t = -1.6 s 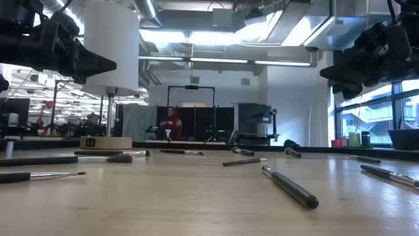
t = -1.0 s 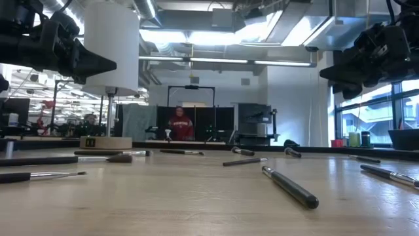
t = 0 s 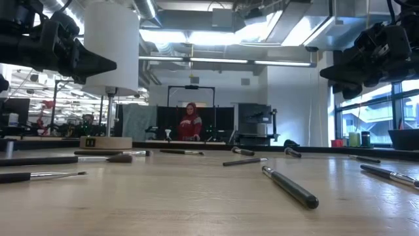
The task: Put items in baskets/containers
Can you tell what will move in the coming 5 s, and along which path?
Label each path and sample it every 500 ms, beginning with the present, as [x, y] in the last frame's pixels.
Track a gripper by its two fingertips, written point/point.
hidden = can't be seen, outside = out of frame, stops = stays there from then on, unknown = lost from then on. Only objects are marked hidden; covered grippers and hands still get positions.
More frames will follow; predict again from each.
black makeup brush: [293, 153] [293, 153] [293, 153] [293, 153] [293, 153] [293, 153] [293, 153] [293, 153] [293, 153] [295, 153] [306, 153]
robot's left gripper: [117, 68]/[116, 67] [117, 68]/[116, 67] [117, 68]/[116, 67] [117, 67]/[117, 66] [114, 67]/[114, 66] [115, 64]/[115, 63] [119, 74]/[120, 73] [129, 88]/[129, 87] [151, 99]/[151, 99] [163, 108]/[168, 109] [161, 130]/[166, 131]
robot's right gripper: [320, 76]/[320, 76] [320, 76]/[320, 76] [320, 76]/[320, 76] [319, 77]/[319, 77] [314, 76]/[314, 76] [314, 101]/[314, 101] [308, 103]/[308, 103] [290, 119]/[297, 120] [287, 141]/[294, 142] [290, 154]/[297, 154] [302, 160]/[305, 160]

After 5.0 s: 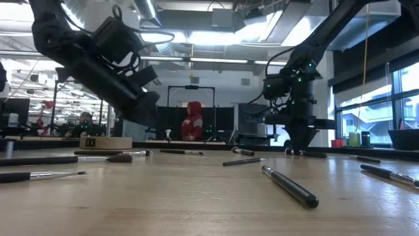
black makeup brush: [306, 153] [337, 121] [368, 90] [399, 58] hidden hidden hidden hidden hidden hidden hidden
robot's left gripper: [161, 130]/[166, 131] [151, 127]/[155, 130] [148, 117]/[153, 121] [151, 110]/[158, 112] [155, 106]/[162, 106] [156, 104]/[163, 105] [156, 106]/[164, 106] [157, 107]/[165, 107] [156, 103]/[164, 104] [179, 107]/[185, 106] [170, 117]/[175, 118]
robot's right gripper: [302, 160]/[305, 160] [295, 127]/[298, 127] [332, 70]/[332, 73] [407, 57]/[403, 61] outside outside outside outside outside [324, 74]/[332, 76] [252, 122]/[261, 126]

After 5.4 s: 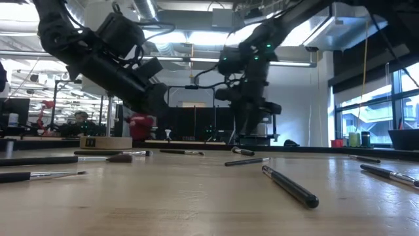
black makeup brush: [243, 151] [244, 151] [259, 152] [267, 132] [272, 106] [276, 86] hidden hidden hidden hidden hidden
robot's left gripper: [171, 119]/[176, 120] [171, 119]/[176, 119] [171, 119]/[176, 119] [171, 119]/[176, 120] [170, 121]/[175, 121] [164, 128]/[169, 129] [161, 124]/[167, 126] [157, 129]/[162, 131] [155, 127]/[161, 129] [158, 125]/[164, 127] [155, 122]/[157, 122]
robot's right gripper: [240, 133]/[248, 134] [241, 152]/[249, 152] [259, 157]/[261, 157] [259, 158]/[261, 158] [251, 134]/[253, 134] [290, 69]/[292, 70] [418, 40]/[415, 45] outside outside outside [355, 58]/[357, 61]

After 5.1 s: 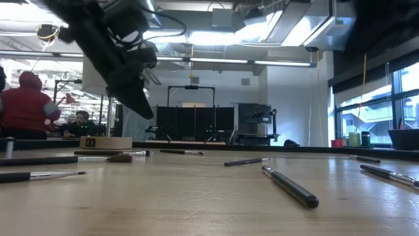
makeup brush with brown bristles: [60, 161] [60, 161] [60, 161] [60, 161] [60, 161] [60, 161] [60, 161] [62, 161] [91, 129] [145, 69] [175, 48]
robot's left gripper: [148, 118]/[150, 118] [144, 117]/[146, 116] [143, 118]/[144, 117] [160, 123]/[159, 124] [122, 127]/[118, 127] [104, 126]/[106, 126] [87, 138]/[91, 139] [58, 164]/[60, 170] [89, 139]/[90, 140] [149, 51]/[150, 50] [170, 52]/[171, 52]
robot's right gripper: [336, 60]/[339, 63] [234, 34]/[237, 41] [229, 71]/[232, 75] [245, 97]/[246, 99] [262, 110]/[263, 111] [265, 108]/[264, 109] [264, 105]/[264, 106] [264, 105]/[264, 106] [249, 96]/[251, 98] [223, 54]/[221, 63] [189, 49]/[187, 59]

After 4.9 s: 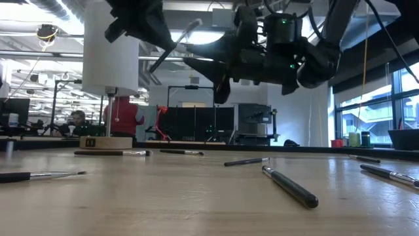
makeup brush with brown bristles: [174, 46] [180, 56] [185, 58] [251, 43] [316, 28] [368, 16] hidden hidden hidden hidden hidden
robot's left gripper: [172, 51]/[173, 50] [179, 60]/[181, 59] [184, 62]/[186, 61] [182, 69]/[187, 65] [189, 66]/[197, 67] [228, 87]/[236, 87] [224, 98]/[232, 98] [223, 98]/[231, 98] [221, 98]/[230, 99] [221, 100]/[229, 102] [216, 101]/[223, 104]
robot's right gripper: [188, 49]/[186, 60] [185, 44]/[184, 57] [184, 52]/[183, 54] [193, 77]/[193, 79] [285, 30]/[284, 32] [391, 27]/[390, 31] outside outside outside [381, 87]/[384, 86] [339, 109]/[346, 109]

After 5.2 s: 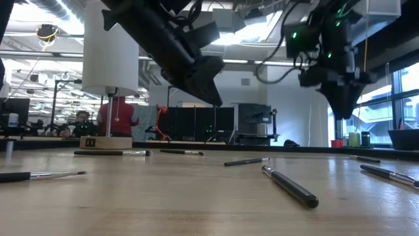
slim black makeup brush: [365, 159] [365, 159] [361, 159] [348, 158] [331, 157] [328, 156] [336, 157] [350, 159] [343, 146] [316, 126] hidden
robot's left gripper: [212, 103]/[220, 106] [204, 125]/[211, 131] [205, 123]/[211, 129] [207, 121]/[214, 128] [208, 121]/[214, 128] [208, 121]/[214, 127] [208, 121]/[214, 127] [210, 120]/[217, 126] [223, 114]/[229, 119] [223, 96]/[230, 101] [241, 73]/[251, 74]
robot's right gripper: [340, 120]/[346, 119] [341, 133]/[350, 131] [366, 153]/[373, 151] [350, 157]/[358, 158] [338, 151]/[346, 152] [322, 152]/[331, 153] [330, 161]/[339, 161] [344, 163]/[347, 163] [322, 157]/[323, 157] [307, 72]/[307, 73] outside

